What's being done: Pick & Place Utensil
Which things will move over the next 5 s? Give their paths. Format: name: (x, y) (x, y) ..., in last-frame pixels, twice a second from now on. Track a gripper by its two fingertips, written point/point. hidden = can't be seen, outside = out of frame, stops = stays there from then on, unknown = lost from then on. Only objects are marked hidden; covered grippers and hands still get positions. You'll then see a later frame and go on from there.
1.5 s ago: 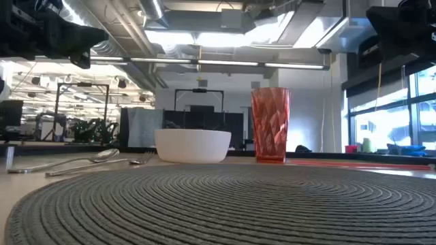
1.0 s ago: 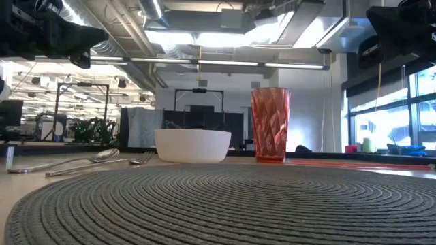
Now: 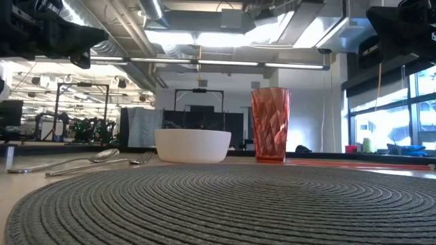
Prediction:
robot's right gripper: (373, 14)/(371, 15) (373, 14)/(371, 15) (373, 14)/(371, 15) (373, 14)/(371, 15) (373, 14)/(371, 15) (373, 14)/(371, 15) (373, 14)/(371, 16) (373, 14)/(371, 15) (373, 14)/(371, 15) (369, 7)/(367, 9) (314, 7)/(314, 8)

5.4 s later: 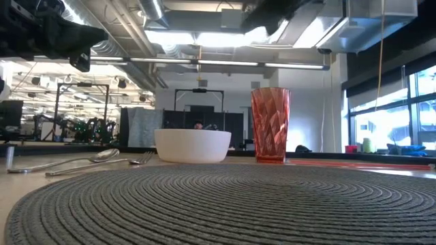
white bowl: (193, 146) (193, 146) (193, 146) (193, 146) (193, 146) (202, 145) (185, 88) (253, 38) (272, 79) (290, 120) (302, 147)
robot's right gripper: (240, 28)/(238, 30) (210, 102)/(204, 98) (203, 120)/(197, 115) (200, 128)/(196, 124) (202, 140)/(199, 135) (198, 137)/(198, 137) (190, 74)/(190, 74) (309, 13)/(308, 13) (332, 84)/(331, 84) (350, 129)/(347, 129) (389, 100)/(348, 106)

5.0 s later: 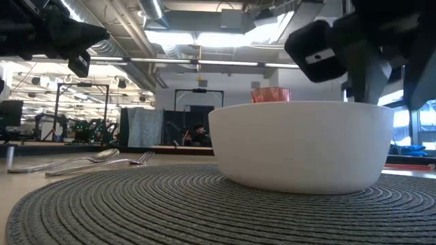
robot's left gripper: (108, 34)/(107, 33) (108, 34)/(107, 33) (109, 35)/(109, 35) (109, 35)/(109, 35) (113, 39)/(113, 39) (117, 52)/(117, 51) (121, 67)/(121, 67) (113, 91)/(113, 91) (89, 134)/(94, 132) (74, 158)/(87, 158) (79, 168)/(85, 169)
robot's right gripper: (389, 100)/(348, 106) outside outside (365, 19)/(365, 19) (364, 22)/(363, 22) (364, 22)/(363, 22) (364, 22)/(363, 22) (365, 20)/(364, 21) (366, 20)/(364, 21) (370, 17)/(368, 18) (370, 17)/(368, 18)

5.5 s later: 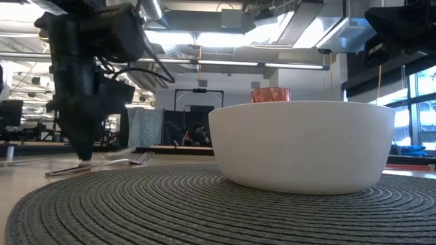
metal spoon: (71, 157) (142, 77) (223, 45) (265, 76) (293, 96) (304, 97) (296, 119) hidden hidden hidden hidden
robot's left gripper: (89, 159)/(89, 159) (149, 74)/(149, 74) (219, 46)/(219, 46) (256, 100)/(255, 100) (274, 99)/(274, 99) (291, 100)/(291, 101) (280, 126)/(279, 126) (288, 121)/(282, 125) (284, 67)/(280, 71) outside (155, 31)/(155, 31)
robot's right gripper: (370, 18)/(368, 20) (369, 21)/(367, 23) (369, 23)/(367, 24) (369, 24)/(367, 25) (369, 25)/(367, 26) (369, 25)/(367, 26) (369, 25)/(367, 26) (369, 26)/(367, 27) stops

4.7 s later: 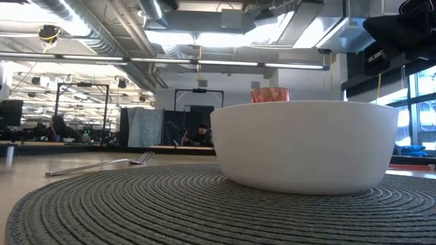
robot's left gripper: (178, 10)/(178, 10) (151, 30)/(151, 30) (142, 41)/(142, 41) (131, 45)/(131, 45) (126, 70)/(126, 70) (133, 109)/(133, 109) (156, 86)/(156, 86) (146, 125)/(146, 125) (137, 130)/(143, 131) (127, 135)/(136, 140) (121, 162)/(130, 166)
robot's right gripper: (368, 28)/(366, 30) (368, 28)/(366, 30) (368, 30)/(366, 32) (368, 32)/(366, 33) (368, 32)/(366, 33) (369, 25)/(367, 26) (370, 18)/(368, 19) (370, 18)/(368, 19) (370, 19)/(368, 20) (369, 23)/(367, 24) (369, 23)/(367, 24)

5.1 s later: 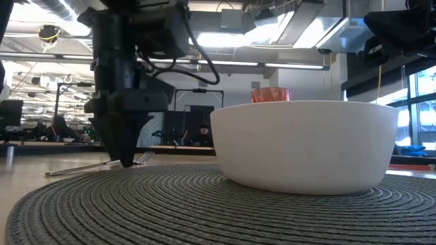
metal fork: (103, 163) (102, 163) (129, 140) (169, 80) (204, 82) (214, 99) (220, 104) (231, 114) (233, 118) (233, 120) (233, 122)
robot's left gripper: (118, 163)/(127, 168) (120, 174)/(122, 174) (146, 142)/(146, 142) (191, 64)/(191, 64) (248, 81)/(248, 81) (244, 107)/(245, 107) (266, 107)/(266, 107) (262, 123)/(263, 122) (264, 115)/(267, 113) outside outside

